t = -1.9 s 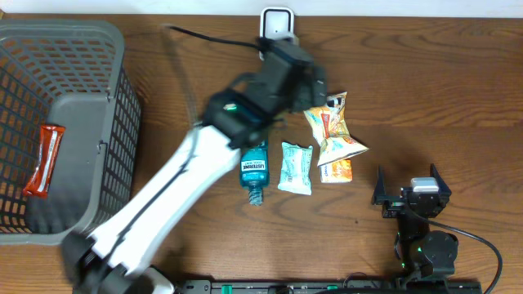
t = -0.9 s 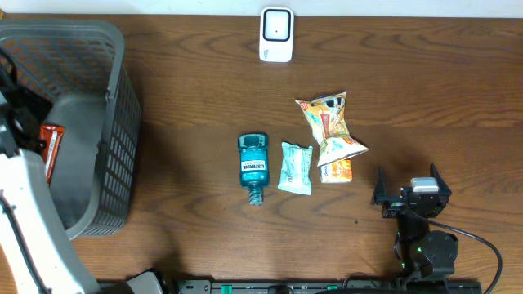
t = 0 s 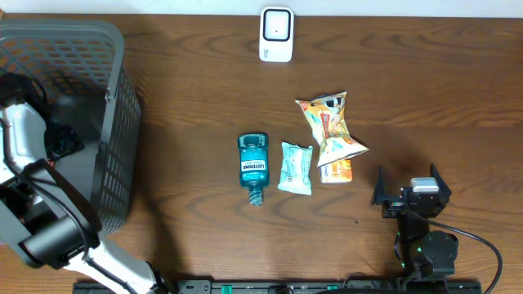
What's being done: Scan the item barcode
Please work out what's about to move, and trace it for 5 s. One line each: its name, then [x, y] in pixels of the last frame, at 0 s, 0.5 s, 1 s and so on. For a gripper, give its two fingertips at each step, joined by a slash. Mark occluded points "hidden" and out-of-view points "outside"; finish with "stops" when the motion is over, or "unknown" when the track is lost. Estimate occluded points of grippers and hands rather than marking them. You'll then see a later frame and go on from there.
red snack bar: hidden hidden hidden [54, 162] [59, 159] [25, 108] [169, 110] [285, 114] [284, 127] [277, 143] [273, 150]
robot's left gripper: [26, 171]/[67, 153] [32, 172]/[72, 156] [28, 163]/[67, 146] [57, 153]/[59, 152] [63, 153]/[64, 152] [27, 97]/[28, 95] [201, 63]/[202, 63] [292, 116]/[294, 116] [292, 118]/[294, 118] [280, 146]/[285, 144] [278, 138]/[291, 136]

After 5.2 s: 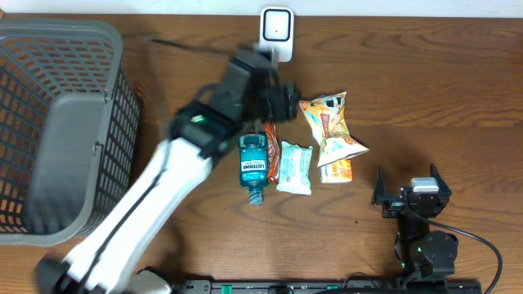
robot's left gripper: [270, 94]/[299, 94] outside [95, 18]/[175, 28] [66, 105]/[143, 113] [49, 189]/[128, 211] [48, 281]/outside [63, 267]/outside [44, 253]/[126, 269] [72, 223]/[144, 235] stops
robot's right gripper: [381, 166]/[429, 165] [381, 166]/[429, 165] [381, 166]/[429, 165] [370, 167]/[411, 165] [353, 176]/[366, 175] [337, 196]/[353, 192] [364, 161]/[400, 166] [319, 131]/[359, 129] [311, 124]/[349, 119] [326, 135]/[335, 133] [318, 135]/[319, 135]

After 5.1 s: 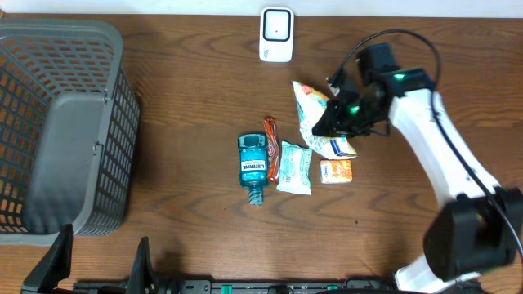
yellow and white chip bag: [322, 123] [318, 151] [318, 156] [316, 150] [315, 147] [315, 147] [318, 135] [318, 108] [300, 68] [281, 28] [274, 10]
robot's left gripper: [72, 222]/[144, 234] [72, 222]/[143, 234] [71, 222]/[142, 233] [83, 190]/[149, 201] [138, 165]/[186, 176] [159, 165]/[200, 174] [167, 173]/[205, 179] stops
robot's right gripper: [315, 131]/[316, 131] [307, 164]/[308, 164] [305, 157]/[305, 159] [303, 149]/[303, 150] [304, 147]/[305, 148] [306, 147]/[307, 149] [306, 147]/[307, 148] [317, 115]/[318, 115] [294, 63]/[294, 63] [275, 31]/[275, 31] [273, 9]/[273, 9]

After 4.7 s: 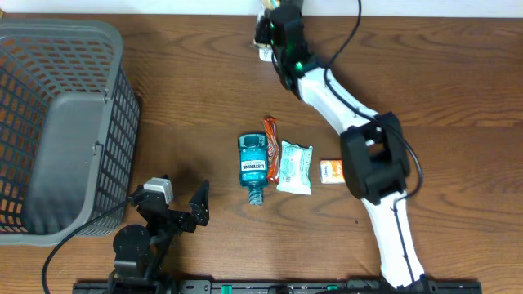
yellow and white chip bag: [274, 11] [274, 10] [335, 10] [439, 57] [477, 93] [480, 117] [480, 121] stops
robot's right gripper: [270, 9]/[271, 9] [275, 9]/[275, 9] [329, 28]/[330, 28] [449, 70]/[450, 70] [476, 107]/[487, 119] [450, 83]/[471, 111] [361, 70]/[403, 89] [337, 90]/[390, 100] [359, 144]/[397, 176] [326, 166]/[348, 189] [330, 170]/[345, 188]

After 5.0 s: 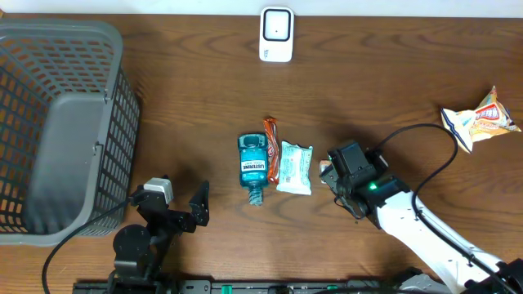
small orange packet: [336, 171] [333, 169] [321, 145] [305, 140] [285, 149] [265, 157] [257, 166] [261, 160] [278, 123] [286, 57] [289, 40]
robot's right gripper: [330, 170]/[345, 188] [334, 174]/[334, 174] [323, 163]/[323, 163] [305, 123]/[305, 123] [269, 113]/[269, 113] [266, 154]/[266, 154] [262, 163]/[262, 163] [263, 166]/[263, 166] [282, 122]/[282, 122] [292, 51]/[292, 51] [290, 24]/[290, 24]

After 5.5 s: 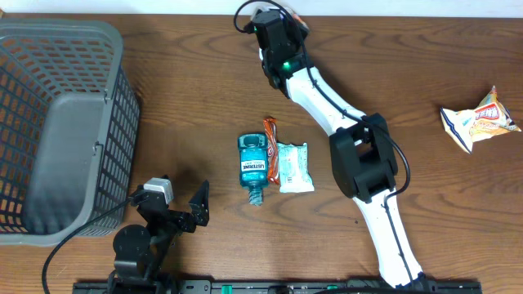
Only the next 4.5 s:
small orange packet: [293, 22] [394, 56] hidden hidden [456, 85] stops
robot's right gripper: [300, 24]/[300, 24] [410, 61]/[410, 61] [441, 85]/[475, 81] [378, 26]/[425, 27] [270, 107]/[306, 97] [268, 151]/[302, 136] [269, 151]/[296, 143] [275, 154]/[285, 153] [281, 153]/[281, 153] [266, 137]/[275, 140]

